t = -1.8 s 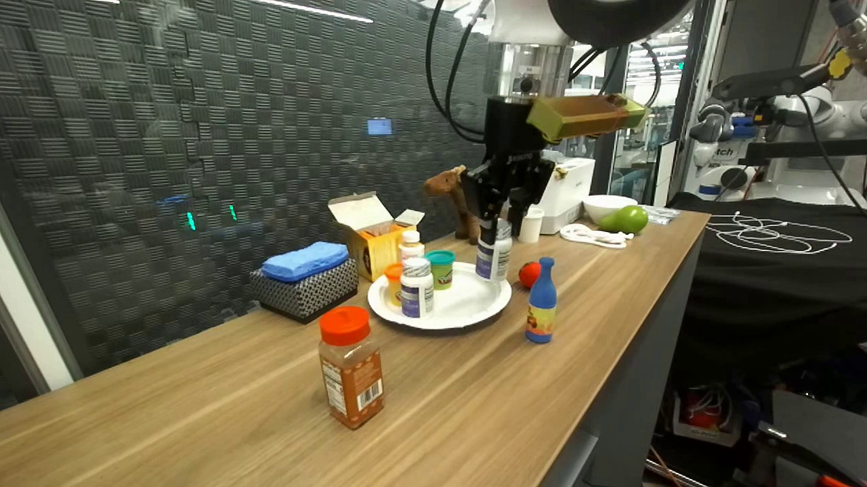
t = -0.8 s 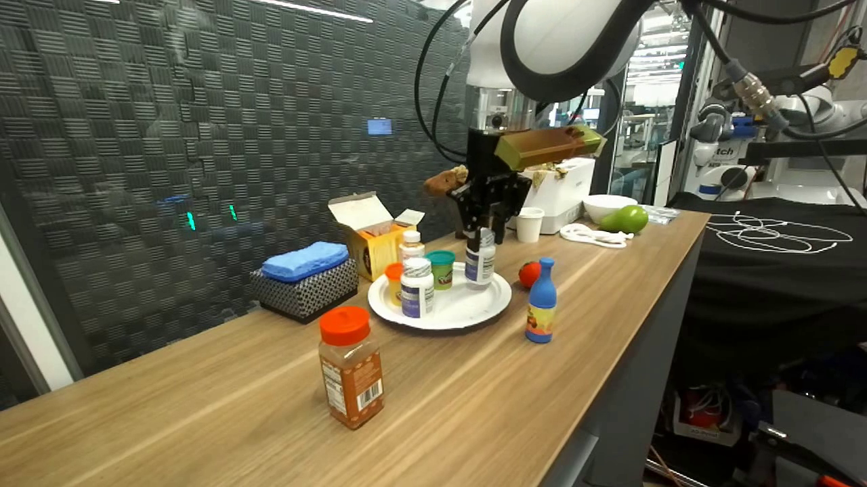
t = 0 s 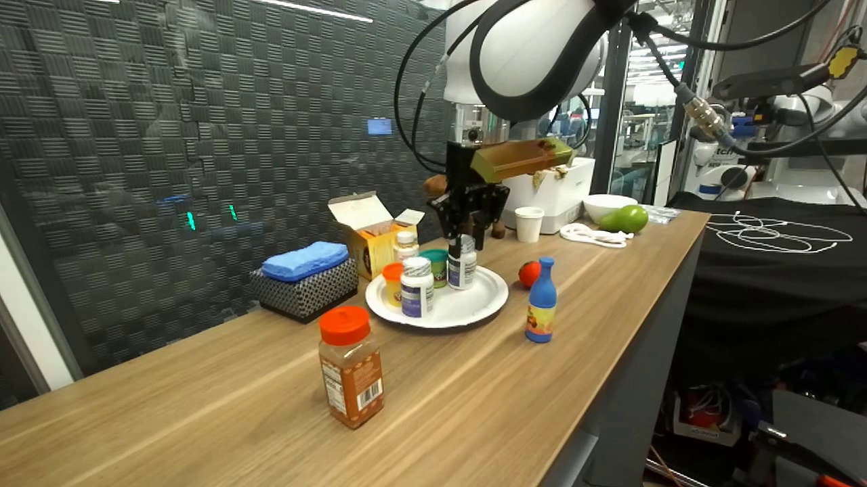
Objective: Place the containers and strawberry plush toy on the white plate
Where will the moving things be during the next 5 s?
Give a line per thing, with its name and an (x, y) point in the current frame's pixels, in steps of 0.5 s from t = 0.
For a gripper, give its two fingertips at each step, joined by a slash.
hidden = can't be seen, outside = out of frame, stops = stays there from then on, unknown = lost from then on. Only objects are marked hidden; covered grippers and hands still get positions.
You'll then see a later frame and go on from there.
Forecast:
spice jar with red lid: (351, 368) (351, 368) (351, 368) (351, 368) (351, 368) (351, 368) (351, 368) (351, 368) (352, 354) (366, 313) (424, 271)
gripper: (475, 249)/(455, 256) (481, 244)/(445, 259) (451, 229)/(402, 257) (402, 231)/(340, 270) (389, 264)/(317, 307) (387, 284)/(312, 326) (386, 296)/(318, 335) (374, 315)/(338, 338) (374, 314)/(339, 337) (384, 264)/(351, 282) (450, 224)/(423, 237)

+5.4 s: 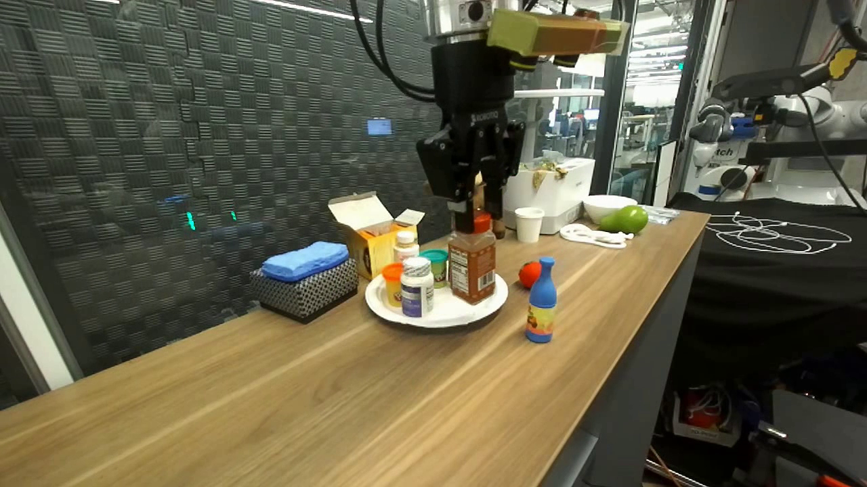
spice jar with red lid: (471, 258) (473, 261) (474, 263) (469, 267) (453, 269) (443, 268) (436, 267) (428, 265) stops
gripper: (492, 217)/(468, 229) (511, 216)/(488, 228) (498, 231)/(475, 242) (487, 236)/(465, 247) (471, 237)/(448, 247) (457, 239)/(434, 249) (447, 233)/(424, 241) (438, 234)/(412, 244) (443, 206)/(396, 222) (499, 187)/(451, 207) (541, 198)/(488, 216)

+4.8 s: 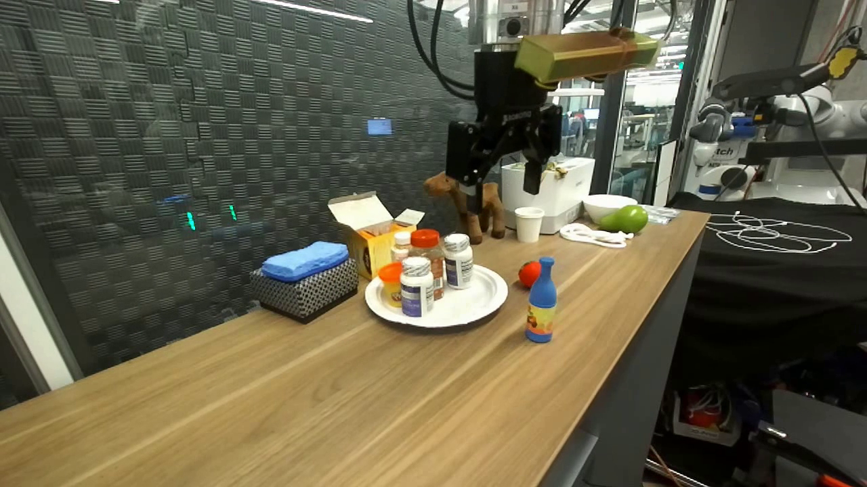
blue toy bottle: (540, 302) (540, 302) (540, 302) (540, 302) (541, 302) (536, 291) (512, 263) (487, 262) (463, 263) (449, 278) (447, 281)
gripper: (528, 193)/(477, 212) (558, 212)/(502, 227) (574, 240)/(514, 250) (578, 259)/(527, 268) (561, 277)/(545, 281) (556, 277)/(544, 280) (519, 225)/(507, 228) (488, 227)/(476, 230) (473, 243)/(462, 246) (459, 259)/(447, 262) (458, 261)/(447, 264)

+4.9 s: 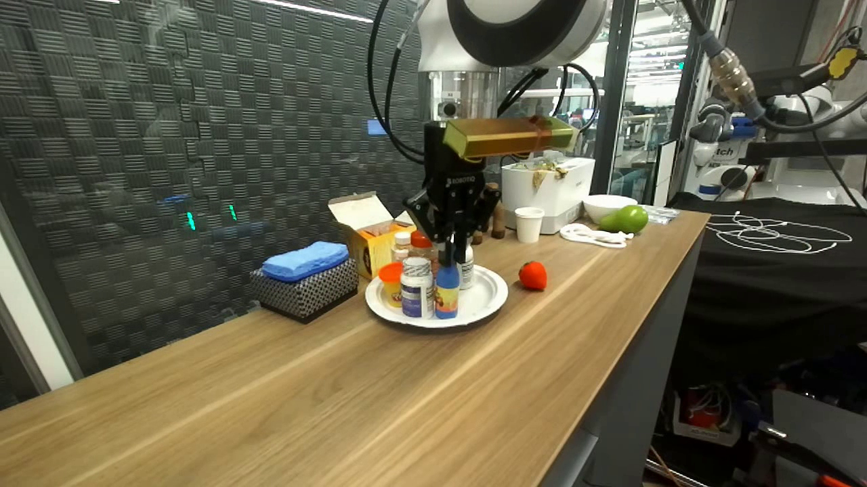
gripper: (458, 262)/(446, 265) (458, 259)/(447, 262) (463, 260)/(441, 266) (468, 234)/(417, 245) (482, 186)/(432, 196) (533, 210)/(502, 225) (561, 239)/(545, 256) (571, 235)/(562, 259) (570, 245)/(560, 271) (561, 258)/(549, 284) (548, 260)/(533, 284)

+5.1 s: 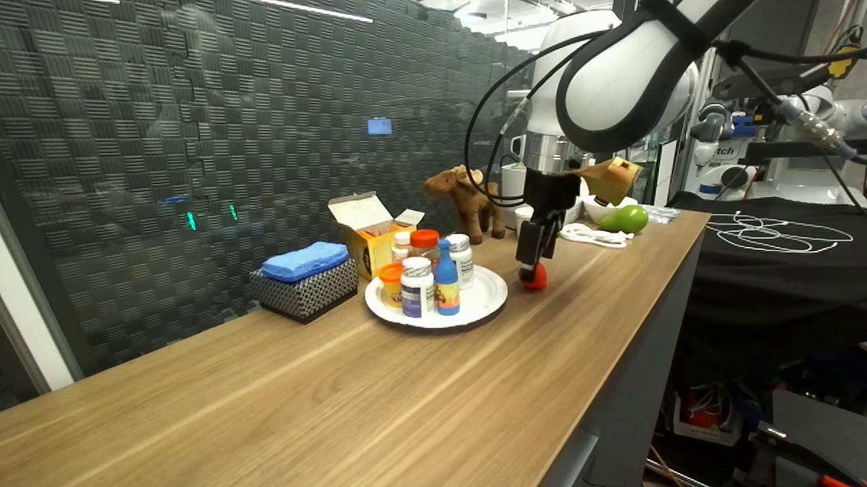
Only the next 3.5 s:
red strawberry plush toy: (532, 276) (532, 276) (530, 271) (499, 264) (492, 273) (481, 278) (469, 281) (458, 284)
gripper: (544, 259)/(528, 282) (533, 270)/(522, 283) (528, 265)/(519, 276) (496, 258)/(488, 269) (489, 262)/(480, 274) (493, 250)/(477, 271) (514, 226)/(500, 247) (562, 157)/(552, 170)

